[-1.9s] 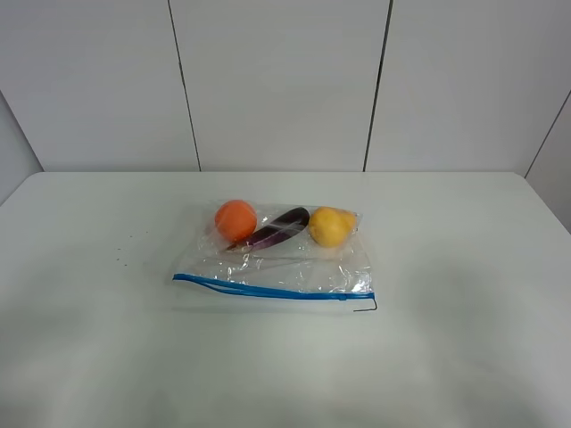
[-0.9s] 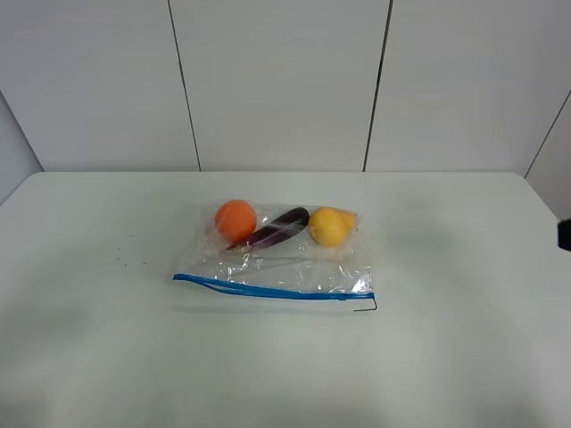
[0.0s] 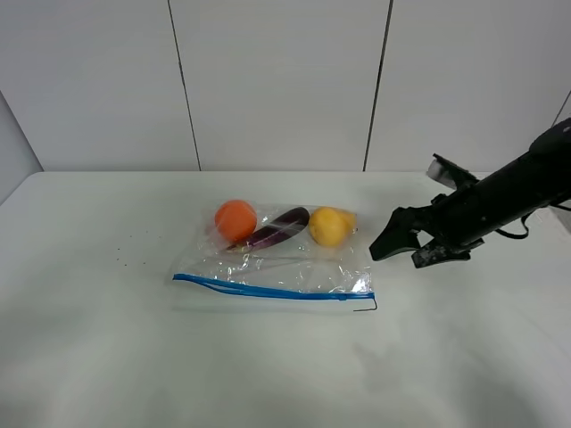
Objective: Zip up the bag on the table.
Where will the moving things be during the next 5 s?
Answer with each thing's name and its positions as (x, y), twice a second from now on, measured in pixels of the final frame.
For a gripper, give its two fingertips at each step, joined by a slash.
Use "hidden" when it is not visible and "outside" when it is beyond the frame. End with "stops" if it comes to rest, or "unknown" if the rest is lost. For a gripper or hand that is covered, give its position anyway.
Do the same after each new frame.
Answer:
clear blue-zipper bag holding produce: (277, 251) (277, 251) (277, 251) (277, 251) (277, 251) (277, 251) (277, 251) (277, 251) (277, 245) (275, 228) (272, 219)
right gripper: (373, 259)/(416, 266) (347, 274)/(378, 284) (338, 275)/(360, 286) (338, 280)/(353, 290) (340, 285)/(349, 292) (343, 288)/(347, 292) (344, 289)/(347, 292) (345, 290)/(348, 293) (343, 282)/(345, 285) (337, 259)/(339, 263) (324, 242)/(326, 246)

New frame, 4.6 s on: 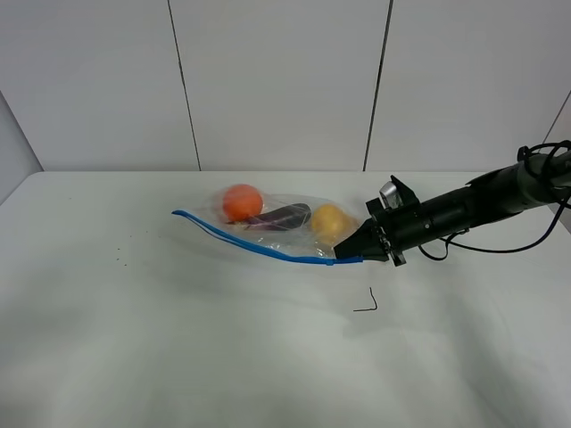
clear blue-zipper bag holding produce: (275, 225) (272, 217) (268, 210) (271, 210) (275, 213) stops
left gripper: outside outside outside outside outside outside (94, 87)/(104, 144) (158, 123)/(166, 174) (229, 161)/(233, 208) (292, 196)/(294, 237) (301, 200)/(301, 234)
right gripper: (335, 255)/(337, 259) (321, 239)/(323, 243) (307, 222)/(309, 228) (304, 215)/(306, 221) (305, 212)/(307, 217) stops

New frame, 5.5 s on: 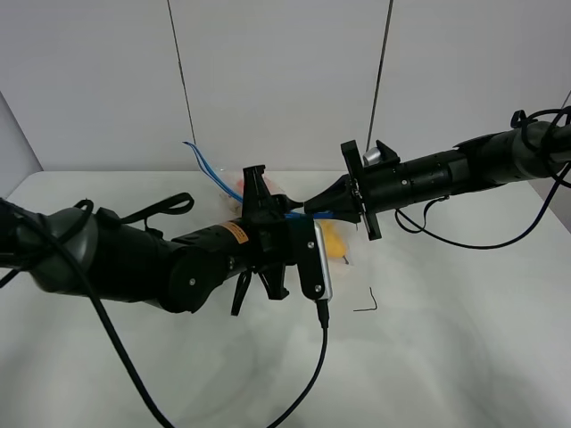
clear blue-zipper bag holding produce: (275, 213) (275, 213) (275, 213) (275, 213) (274, 211) (270, 211) (266, 211) (262, 210) (260, 210) stops
left gripper: (303, 204)/(302, 228) (303, 202)/(302, 224) (303, 204)/(302, 219) (303, 206)/(302, 215) (288, 201)/(288, 207) (242, 187)/(242, 192) (202, 176)/(203, 182) (170, 170)/(171, 176) (154, 170)/(154, 177) (145, 172)/(142, 180) (135, 174)/(129, 184)

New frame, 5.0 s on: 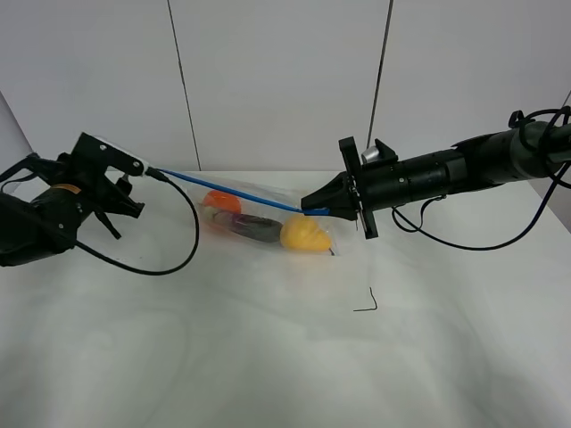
clear blue-zipper bag holding produce: (258, 213) (257, 213) (257, 213) (257, 213) (257, 213) (257, 213) (257, 213) (257, 213) (255, 220) (248, 240) (241, 260)
left gripper: (134, 174)/(128, 185) (132, 207)/(116, 194) (130, 229)/(98, 222) (125, 209)/(80, 210) (93, 224)/(41, 223) (60, 242)/(2, 237) (13, 341)/(0, 336) outside outside outside outside
right gripper: (302, 206)/(303, 211) (302, 206)/(303, 211) (302, 206)/(303, 211) (302, 206)/(303, 211) (302, 206)/(303, 211) (302, 206)/(303, 211) (302, 206)/(303, 211) (302, 206)/(303, 211) (310, 205)/(318, 209) (338, 200)/(363, 203) (366, 196)/(408, 196)

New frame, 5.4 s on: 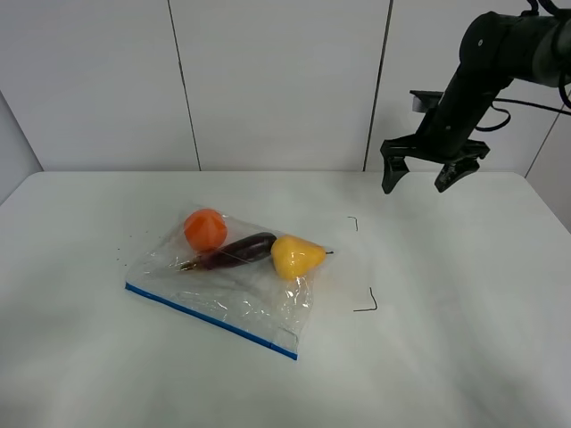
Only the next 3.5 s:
right gripper: (386, 193)/(440, 192) (411, 191)/(467, 192) (437, 194)/(497, 195) (477, 231)/(542, 231) (528, 320)/(569, 320) (568, 350)/(569, 350) outside outside

